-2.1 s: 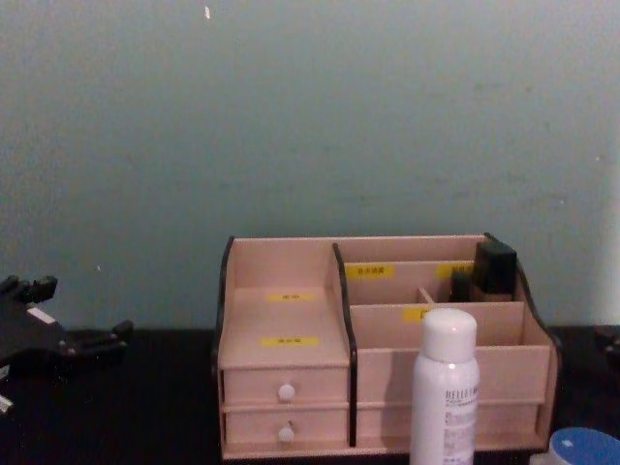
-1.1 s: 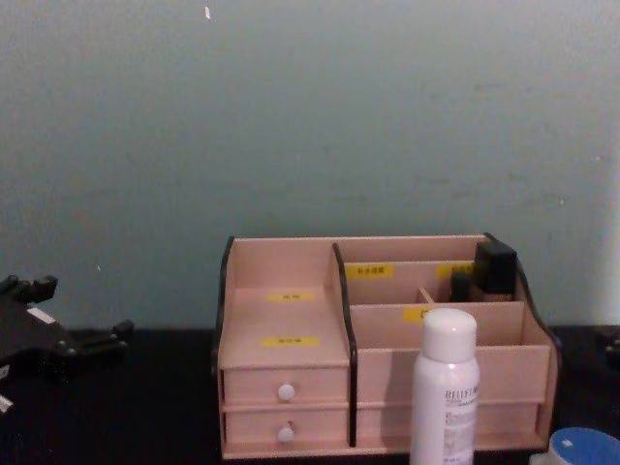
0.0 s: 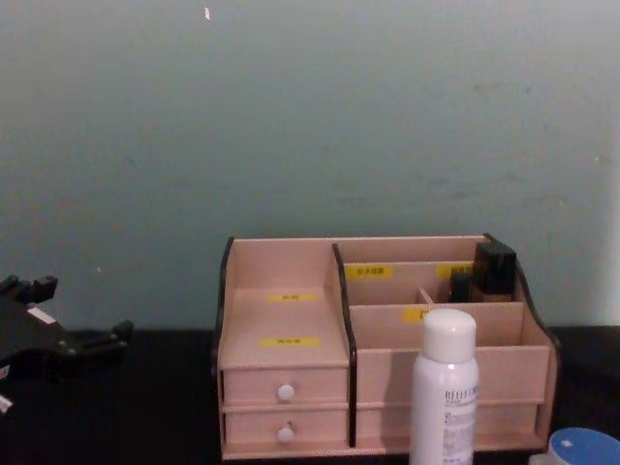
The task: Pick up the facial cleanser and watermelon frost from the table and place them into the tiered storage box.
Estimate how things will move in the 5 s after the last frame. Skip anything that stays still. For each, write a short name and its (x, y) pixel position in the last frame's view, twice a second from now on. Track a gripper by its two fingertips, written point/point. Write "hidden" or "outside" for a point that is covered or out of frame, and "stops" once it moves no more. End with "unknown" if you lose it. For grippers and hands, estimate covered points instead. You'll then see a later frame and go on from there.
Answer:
robot's right gripper: outside (560, 365)/outside (498, 400)/(555, 345) (467, 427)/(521, 372) (444, 435)/(497, 381) (428, 426)/(481, 376) (417, 422)/(471, 375) (411, 426)/(465, 381) (409, 430)/(462, 385) (410, 429)/(463, 384) (419, 418)/(452, 391)

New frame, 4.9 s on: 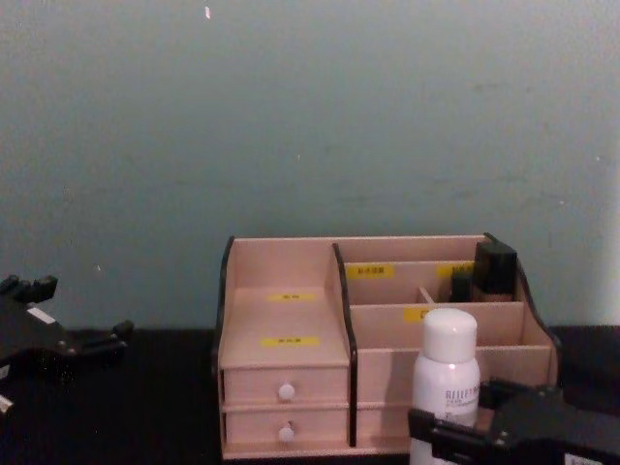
white spray bottle: (445, 411) (446, 410) (452, 386) (458, 363) (459, 304) (450, 244) (430, 221) (413, 211) (399, 220) (393, 231) (394, 242)
robot's right gripper: (416, 421)/(455, 388) (420, 418)/(452, 391) (419, 418)/(451, 391) (428, 389)/(460, 363) (435, 295)/(468, 276) (429, 239)/(463, 223) (405, 220)/(439, 207) (390, 213)/(424, 201) (376, 222)/(409, 210) (371, 230)/(404, 218) (372, 243)/(405, 232)

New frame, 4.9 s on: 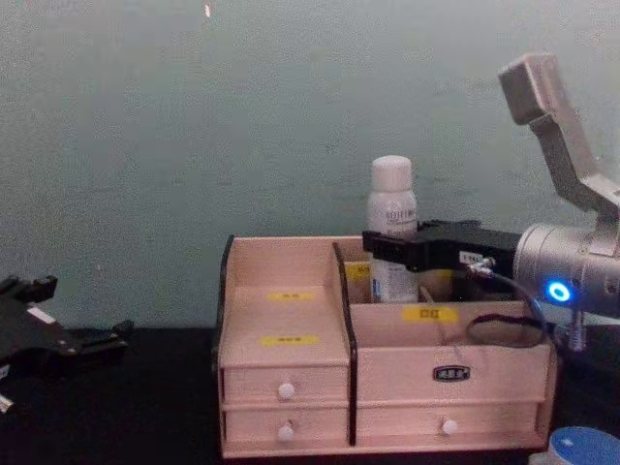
white spray bottle: (393, 239) (394, 254) (394, 256) (398, 277) stops
robot's right gripper: (371, 240)/(404, 229) (373, 254)/(406, 243) (374, 256)/(407, 244) (368, 259)/(415, 243) (365, 260)/(419, 242) (373, 227)/(430, 208) (426, 196)/(485, 179) (520, 275)/(577, 245) (571, 384)/outside (579, 427)/outside outside

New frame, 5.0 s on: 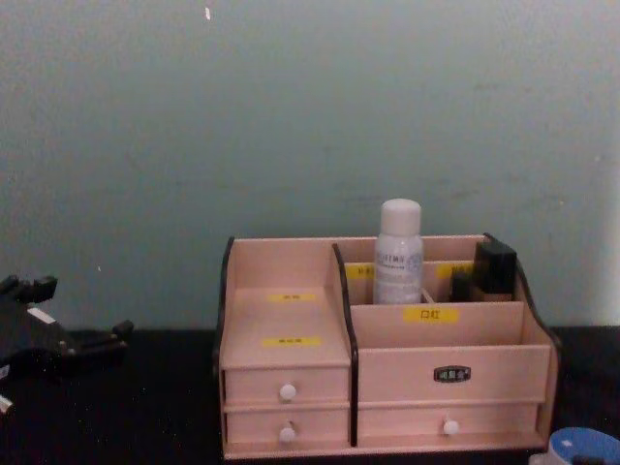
robot's right gripper: outside outside outside outside outside outside outside outside stops

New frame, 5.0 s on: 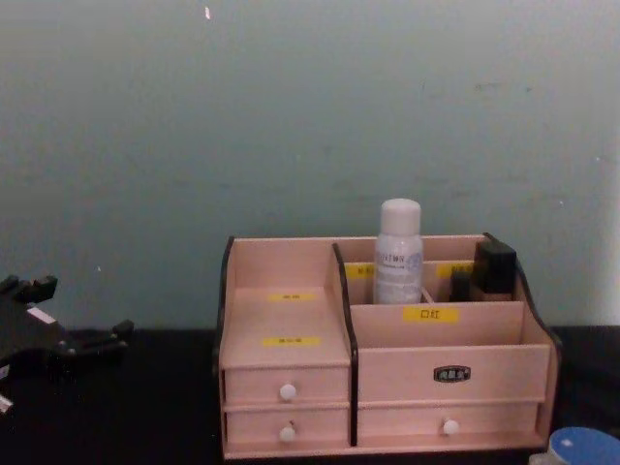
frosted cream jar with blue lid: (583, 463) (583, 463) (583, 463) (581, 463) (563, 445) (504, 398) (435, 356) (383, 323) (341, 299) (307, 288) (287, 291)
robot's right gripper: outside/(618, 442) outside/(612, 445) outside/(612, 445) outside/(609, 437) (557, 431)/(593, 403) (492, 384)/(526, 357) (420, 339)/(454, 314) (367, 305)/(402, 283) (325, 282)/(362, 262) (287, 276)/(325, 257) (268, 277)/(306, 259)

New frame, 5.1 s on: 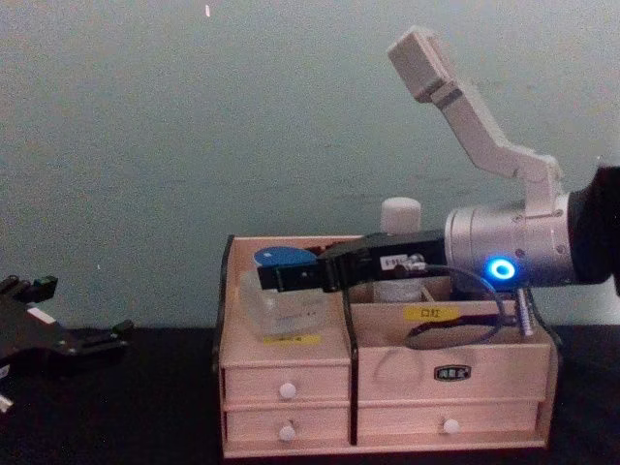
robot's right gripper: (266, 277)/(303, 259) (265, 277)/(302, 260) (270, 279)/(306, 262) (273, 284)/(309, 267) (275, 284)/(311, 268) (273, 285)/(313, 267) (268, 288)/(319, 265) (271, 262)/(324, 240) (311, 246)/(361, 219) (455, 333)/(494, 295) outside

